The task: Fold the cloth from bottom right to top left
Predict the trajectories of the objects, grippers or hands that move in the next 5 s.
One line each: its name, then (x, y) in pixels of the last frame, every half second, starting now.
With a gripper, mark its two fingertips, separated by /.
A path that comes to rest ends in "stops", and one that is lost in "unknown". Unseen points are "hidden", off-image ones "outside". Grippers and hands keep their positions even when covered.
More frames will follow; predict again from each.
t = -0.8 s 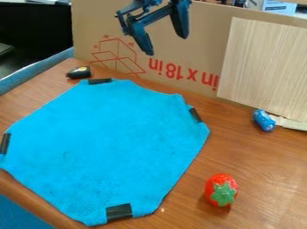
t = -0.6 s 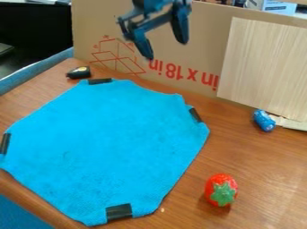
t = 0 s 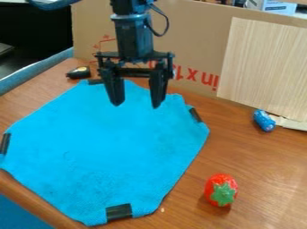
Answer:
blue cloth: (104, 146) (104, 146) (104, 146) (104, 146) (103, 146) (102, 147) (102, 144) (103, 137) (104, 131) (100, 119) (100, 110)
black robot gripper: (118, 105)/(155, 108) (130, 151)/(150, 177) (129, 174)/(132, 205) (120, 201)/(113, 225) (116, 210)/(111, 227) (115, 213)/(112, 224) (113, 196)/(111, 203) (109, 149)/(108, 154) (105, 101)/(104, 106) (110, 84)/(110, 88) (113, 73)/(113, 77)

